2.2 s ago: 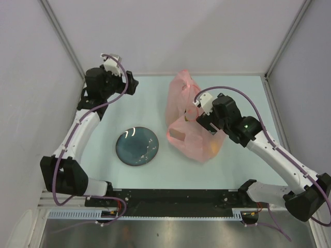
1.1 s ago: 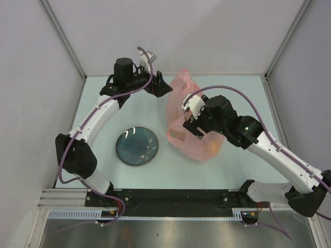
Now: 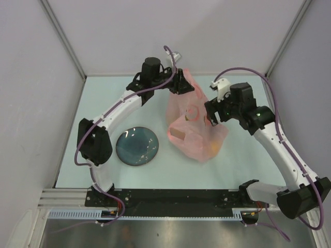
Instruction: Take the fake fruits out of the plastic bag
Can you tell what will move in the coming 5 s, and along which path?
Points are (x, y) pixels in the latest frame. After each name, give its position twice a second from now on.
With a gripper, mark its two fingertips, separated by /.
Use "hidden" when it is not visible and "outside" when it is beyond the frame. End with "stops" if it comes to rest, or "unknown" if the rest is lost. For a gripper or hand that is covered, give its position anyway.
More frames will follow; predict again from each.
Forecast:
pink plastic bag: (193, 119) (192, 118) (193, 109) (200, 93) (208, 89) (208, 110) (209, 110) (207, 108) stops
watermelon slice: hidden hidden (194, 131) hidden hidden (212, 122) (213, 123) (212, 120) (214, 118) (213, 116) (195, 122)
yellow mango: hidden hidden (176, 122) hidden hidden (197, 114) stops
yellow pear: (213, 148) (213, 148) (210, 142) (214, 119) (223, 103) (226, 121) hidden hidden (227, 120) (228, 119) hidden
orange-red mango: hidden hidden hidden hidden (201, 75) hidden hidden hidden hidden hidden (204, 102)
yellow-green fruit: hidden hidden hidden hidden (184, 87) (185, 108) (185, 106) (188, 107) stops
robot's left gripper: (190, 86)/(194, 88) (178, 85)/(178, 85) (172, 83)/(172, 83) (168, 30)/(168, 30) (179, 100)/(179, 100) (183, 111)/(183, 111) (182, 108)/(182, 108) (179, 117)/(179, 117) (179, 112)/(183, 115) (135, 94)/(146, 96) (117, 136)/(128, 130)
robot's right gripper: (207, 117)/(222, 108) (174, 129)/(180, 112) (179, 115)/(179, 115) (241, 27)/(241, 27) (252, 97)/(255, 95) (210, 107)/(221, 96) (200, 118)/(202, 116) (205, 118)/(214, 113) (208, 116)/(216, 113) (213, 111)/(218, 109) (189, 127)/(192, 122)

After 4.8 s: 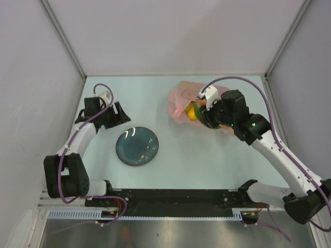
dark blue plate: (137, 146) (137, 146) (137, 146) (137, 146) (147, 142) stops
watermelon slice: (206, 117) (174, 130) (174, 129) (171, 130) (166, 135) (153, 140) (141, 142) stops
robot's left gripper: (119, 123)/(130, 119) (117, 146)/(128, 138) (128, 143)/(137, 136) (114, 155)/(125, 145) (130, 151)/(142, 142) (109, 141)/(120, 129) (106, 139)/(116, 127) (107, 133)/(117, 121) (123, 105)/(136, 100) (122, 91)/(136, 91) (122, 97)/(136, 97)
robot's right gripper: (201, 117)/(205, 113) (174, 135)/(176, 130) (169, 132)/(172, 128) (166, 132)/(169, 127) (163, 136)/(166, 131) (146, 141)/(149, 137) (133, 140)/(138, 138) (131, 141)/(143, 133) (192, 97)/(197, 94) (194, 112)/(204, 113) (185, 108)/(197, 111)

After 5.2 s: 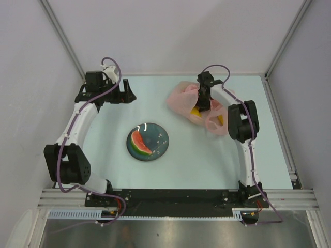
yellow mango: (197, 112) (193, 117) (203, 111) (183, 113) (151, 136) stops
yellow pear: (223, 120) (225, 121) (224, 121) (224, 121) (223, 119) (224, 120) (225, 120) (225, 118) (221, 109) (217, 101) (176, 129)
robot's left gripper: (121, 98)/(136, 98) (122, 95)/(136, 95) (121, 92)/(136, 93) (117, 91)/(132, 92) (103, 98)/(119, 99) (114, 102)/(128, 102) (165, 96)/(175, 106) (186, 101)/(186, 101) (188, 101)/(188, 101) (184, 92)/(194, 100) (137, 74)/(153, 85)
robot's right gripper: (187, 109)/(199, 111) (190, 117)/(200, 116) (201, 112)/(208, 109) (167, 132)/(170, 122) (149, 144)/(152, 137) (157, 136)/(164, 123) (200, 112)/(205, 109) (217, 117)/(227, 113) (224, 124)/(234, 117) (218, 108)/(228, 100) (180, 137)/(182, 122)

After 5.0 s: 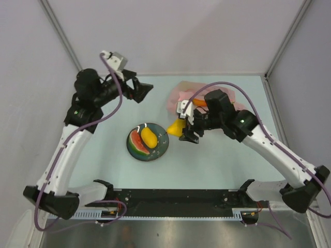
watermelon slice: (138, 143) (137, 143) (137, 144) (133, 145) (125, 148) (117, 151) (117, 151) (119, 147) (136, 135) (164, 127) (162, 124)
yellow mango: (149, 137) (149, 138) (147, 140) (144, 143) stops
yellow pear: (176, 129) (155, 130) (151, 127) (147, 130) stops
robot's left gripper: (137, 74)/(153, 85) (109, 92)/(125, 97) (109, 97)/(125, 101) (109, 98)/(125, 102) (112, 95)/(126, 98) (125, 90)/(140, 95) (106, 140)/(121, 136) (115, 153)/(120, 152) (133, 132)/(133, 132) (163, 130)/(163, 130) (160, 126)/(160, 126)
robot's right gripper: (180, 137)/(182, 122) (158, 136)/(165, 129) (152, 132)/(160, 126) (149, 135)/(157, 130) (151, 126)/(161, 119) (191, 105)/(204, 99) (187, 112)/(199, 105) (189, 113)/(201, 106) (195, 110)/(208, 104) (201, 107)/(214, 103) (204, 108)/(217, 104)

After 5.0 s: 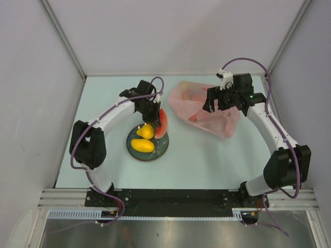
pink plastic bag: (205, 109) (205, 109) (205, 109) (205, 109) (205, 109) (205, 109) (206, 104) (205, 101) (203, 104) (201, 111) (202, 116)
watermelon slice: (162, 124) (156, 128) (154, 134) stops
orange-red mango: hidden hidden hidden hidden hidden hidden hidden (203, 105) hidden (198, 114) (196, 118)
robot's left gripper: (160, 126)/(160, 126) (156, 126)/(156, 126) (152, 127)/(163, 126) (165, 105)/(178, 113) (199, 85)/(202, 103) (202, 98)/(205, 111) (190, 106)/(190, 106) (184, 84)/(184, 84) (176, 95)/(176, 95) (171, 95)/(171, 95) (171, 95)/(171, 95)
robot's right gripper: (204, 108)/(217, 104) (203, 108)/(217, 105) (203, 109)/(217, 105) (220, 108)/(234, 107) (225, 105)/(237, 109) (217, 105)/(228, 107) (205, 113)/(213, 113) (205, 114)/(211, 113) (209, 123)/(211, 122) (205, 127)/(214, 116) (199, 122)/(201, 120)

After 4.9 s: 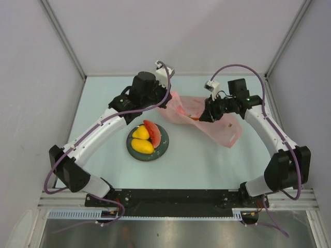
pink plastic bag: (203, 117) (200, 114) (198, 113) (198, 113) (198, 112) (199, 112) stops
yellow mango: (142, 146) (142, 146) (142, 146) (142, 146) (142, 146) (142, 146) (142, 146) (142, 146) (142, 146) (143, 143) (144, 139)
orange-red mango: (195, 118) (196, 117) (197, 115) (198, 112) (197, 110) (199, 106) (187, 119) (173, 135) (153, 153) (144, 155) (141, 154)
robot's left gripper: (171, 96)/(171, 96) (172, 97)/(172, 97) (173, 100)/(173, 100) (174, 101)/(174, 101) (175, 101)/(175, 101) (176, 99)/(176, 99) (179, 92)/(179, 92) (158, 78)/(174, 88) (100, 83)/(122, 92) (104, 97)/(124, 105) (107, 99)/(126, 106)
robot's right gripper: (200, 119)/(202, 116) (202, 116)/(204, 115) (195, 118)/(203, 113) (193, 114)/(204, 105) (196, 114)/(202, 109) (199, 110)/(205, 105) (203, 118)/(208, 113) (186, 137)/(187, 127) (162, 154)/(161, 145) (152, 157)/(152, 148) (149, 157)/(150, 142)

